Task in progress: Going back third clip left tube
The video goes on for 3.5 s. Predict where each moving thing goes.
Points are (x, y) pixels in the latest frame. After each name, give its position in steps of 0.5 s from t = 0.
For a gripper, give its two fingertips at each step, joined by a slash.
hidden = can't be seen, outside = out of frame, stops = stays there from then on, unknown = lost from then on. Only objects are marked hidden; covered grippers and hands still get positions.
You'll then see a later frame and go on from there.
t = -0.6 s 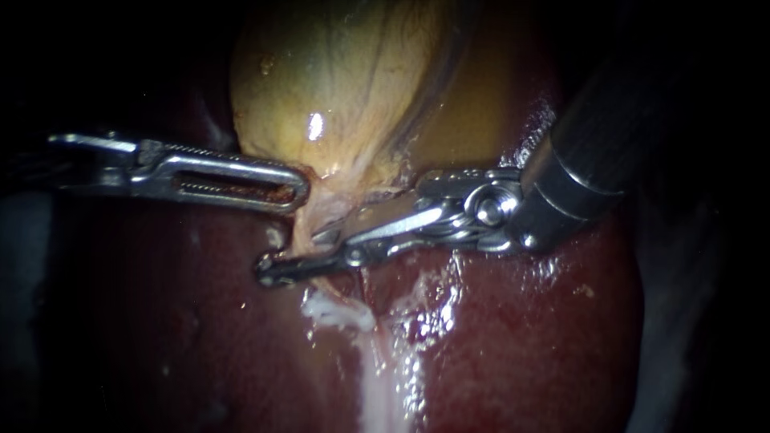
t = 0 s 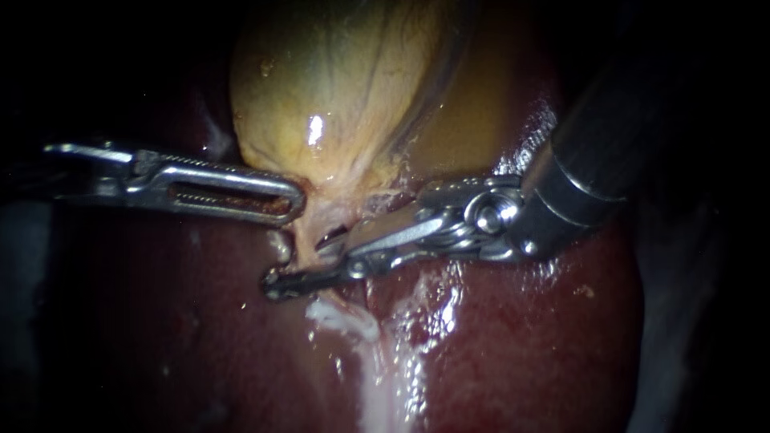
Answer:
white surgical clip: (302, 267) (310, 263) (319, 260) (316, 258) (313, 256) (313, 256) (327, 259) (350, 261)
left gripper: (302, 204)/(301, 197) (301, 199)/(300, 192) (301, 194)/(298, 186) (300, 193)/(298, 186) (298, 192)/(297, 185) (298, 194)/(297, 186) (319, 192)/(316, 185) (355, 201)/(353, 194)
right gripper: (273, 271)/(265, 287) (298, 253)/(271, 287) (324, 235)/(278, 286) (345, 242)/(318, 301) (367, 250)/(357, 315) (434, 213)/(439, 296) (458, 216)/(464, 298) (462, 217)/(470, 299)

